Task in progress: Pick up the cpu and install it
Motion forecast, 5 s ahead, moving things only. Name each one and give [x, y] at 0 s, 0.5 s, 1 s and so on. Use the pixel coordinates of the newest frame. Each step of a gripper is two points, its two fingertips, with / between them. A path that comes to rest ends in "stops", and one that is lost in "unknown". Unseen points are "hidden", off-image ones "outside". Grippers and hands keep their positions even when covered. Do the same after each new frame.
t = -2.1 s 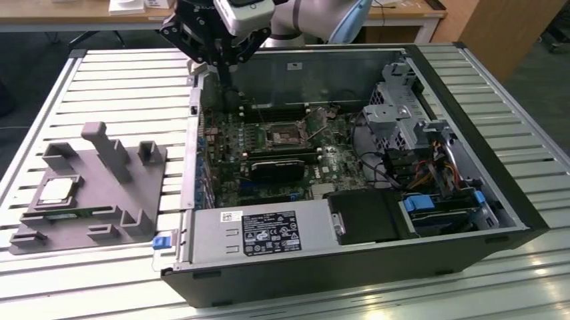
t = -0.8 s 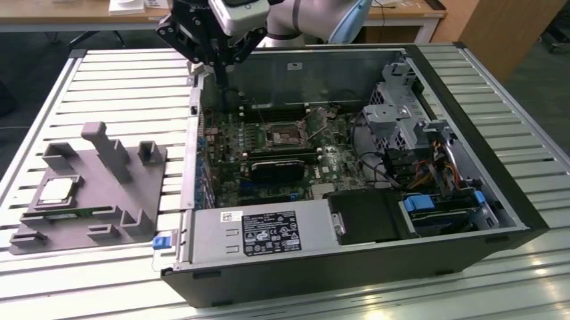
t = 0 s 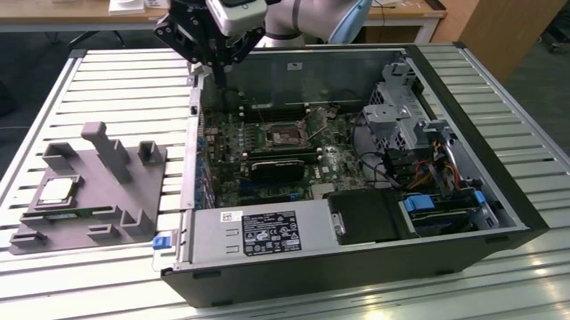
gripper: [223, 100]/[223, 100] [222, 100]/[222, 100] [221, 100]/[221, 100] [220, 100]/[220, 100] [220, 100]/[219, 100] [219, 100]/[218, 100] [217, 100]/[217, 100] [216, 100]/[216, 100] [215, 100]/[214, 101] stops

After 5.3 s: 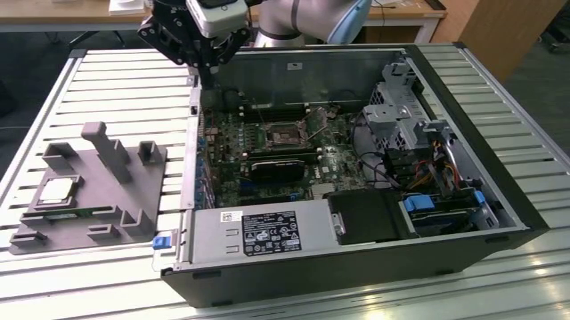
gripper: [210, 101]/[210, 101] [209, 101]/[208, 101] [207, 102]/[206, 102] [205, 102]/[204, 102] [203, 102]/[202, 102] [201, 102]/[201, 102] [200, 103]/[199, 103] [199, 103]/[198, 103] stops

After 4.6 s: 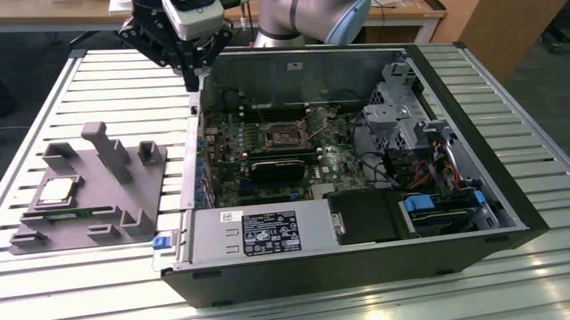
gripper: [196, 103]/[195, 103] [194, 103]/[194, 103] [193, 104]/[192, 104] [191, 104]/[191, 104] [190, 104]/[189, 104] [188, 104]/[188, 104] [186, 105]/[186, 105] [185, 105]/[184, 105] [183, 105]/[182, 105] stops

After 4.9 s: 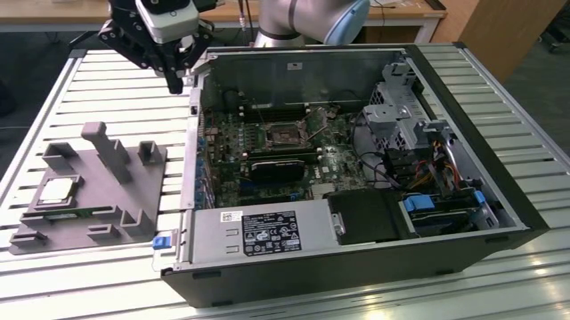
gripper: [179, 106]/[179, 106] [178, 106]/[177, 106] [176, 106]/[175, 106] [174, 107]/[173, 107] [172, 107]/[172, 107] [170, 107]/[170, 107] [168, 108]/[168, 108] [166, 108]/[166, 108] [164, 108]/[164, 108] stops

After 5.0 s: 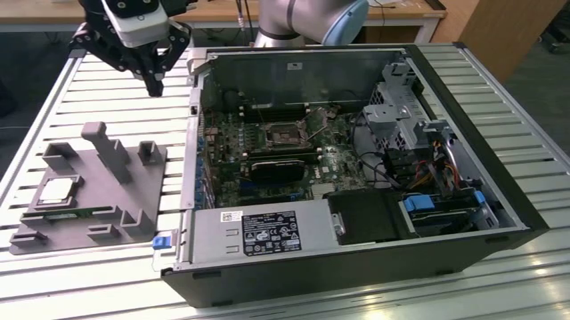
gripper: [160, 109]/[159, 109] [158, 109]/[157, 109] [155, 109]/[155, 110] [153, 110]/[153, 110] [151, 110]/[150, 110] [149, 110]/[148, 110] [146, 111]/[146, 111] [144, 111]/[143, 111] [141, 112]/[140, 112] [137, 112]/[137, 112] [134, 113]/[133, 113]

